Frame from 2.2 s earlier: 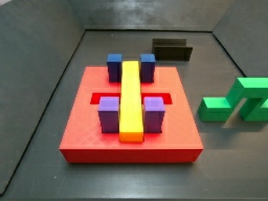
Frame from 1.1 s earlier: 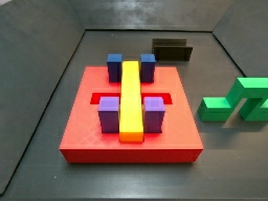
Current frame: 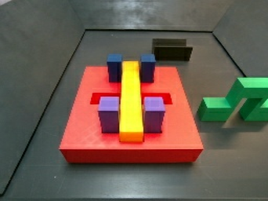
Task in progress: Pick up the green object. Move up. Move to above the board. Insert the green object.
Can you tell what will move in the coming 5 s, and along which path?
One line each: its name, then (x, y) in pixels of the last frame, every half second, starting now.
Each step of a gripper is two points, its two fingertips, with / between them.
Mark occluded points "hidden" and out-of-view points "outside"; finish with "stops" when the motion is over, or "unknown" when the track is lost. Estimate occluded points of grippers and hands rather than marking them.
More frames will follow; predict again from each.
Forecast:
gripper: outside (217, 20)/(175, 23) (232, 28)/(186, 31) (235, 45)/(189, 46) (241, 66)/(196, 66) (248, 69)/(203, 69) (250, 79)/(205, 79) (258, 85)/(211, 86) (261, 91)/(214, 95) (266, 88)/(219, 92) outside/(224, 92)

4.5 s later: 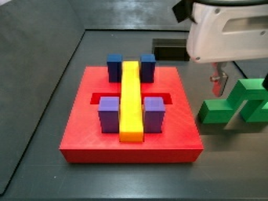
gripper: (266, 88)/(219, 92) outside/(224, 92) (257, 109)/(211, 111) outside/(223, 98) (266, 93)/(221, 93) outside/(223, 104) outside/(229, 111) outside/(243, 96) outside/(251, 68) outside/(246, 76) outside/(242, 83)

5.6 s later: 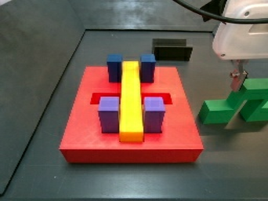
green arch-shaped block: (243, 103) (242, 102) (241, 102) (241, 104) (239, 102) (243, 95) (263, 60) (266, 0) (196, 0) (142, 0) (131, 14)
gripper: outside/(237, 87) outside/(232, 98) (261, 95)/(242, 97) (261, 97)/(242, 99) (257, 95)/(239, 96) (261, 92)/(242, 93) outside outside outside outside outside

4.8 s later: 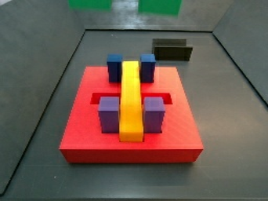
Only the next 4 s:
green arch-shaped block: (126, 0) (138, 34) (145, 54) (141, 62) (137, 68) (133, 69) (130, 72) (130, 81) (132, 84)
gripper: outside (154, 17)/(127, 16) (158, 37)/(134, 36) (155, 50)/(131, 49) (151, 59)/(129, 59) (147, 57)/(125, 57) (142, 62)/(120, 61) (142, 72)/(120, 71) (142, 74)/(121, 73)

